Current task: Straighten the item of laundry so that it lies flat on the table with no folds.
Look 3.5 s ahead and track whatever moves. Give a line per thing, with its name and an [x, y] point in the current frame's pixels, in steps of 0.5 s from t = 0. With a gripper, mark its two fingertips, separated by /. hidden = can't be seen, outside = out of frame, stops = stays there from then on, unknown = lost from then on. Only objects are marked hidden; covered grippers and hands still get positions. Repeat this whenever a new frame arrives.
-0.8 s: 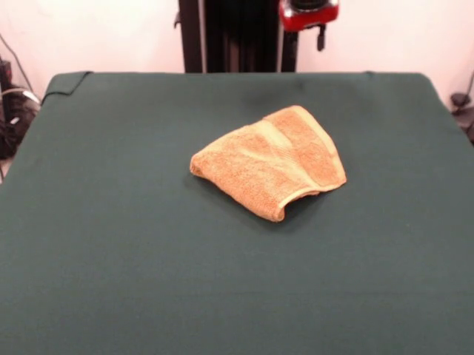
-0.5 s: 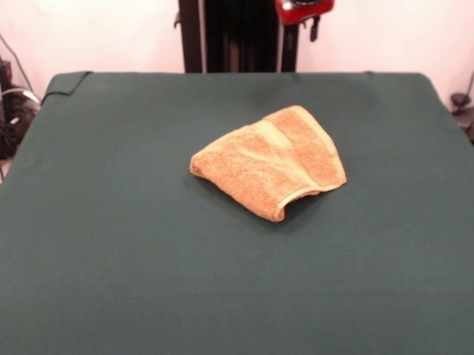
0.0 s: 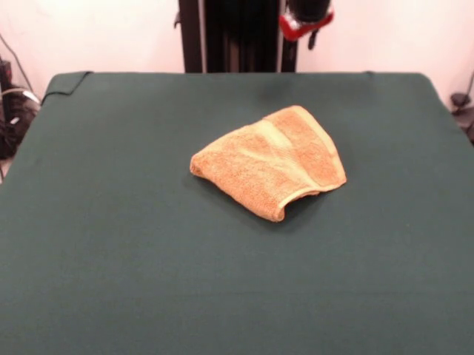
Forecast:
robot gripper: [291, 55]/[310, 49] [292, 72]/[309, 66] [291, 86]/[307, 80] [290, 91]/[306, 85] [288, 89]/[303, 83] [286, 85]/[302, 80] stops

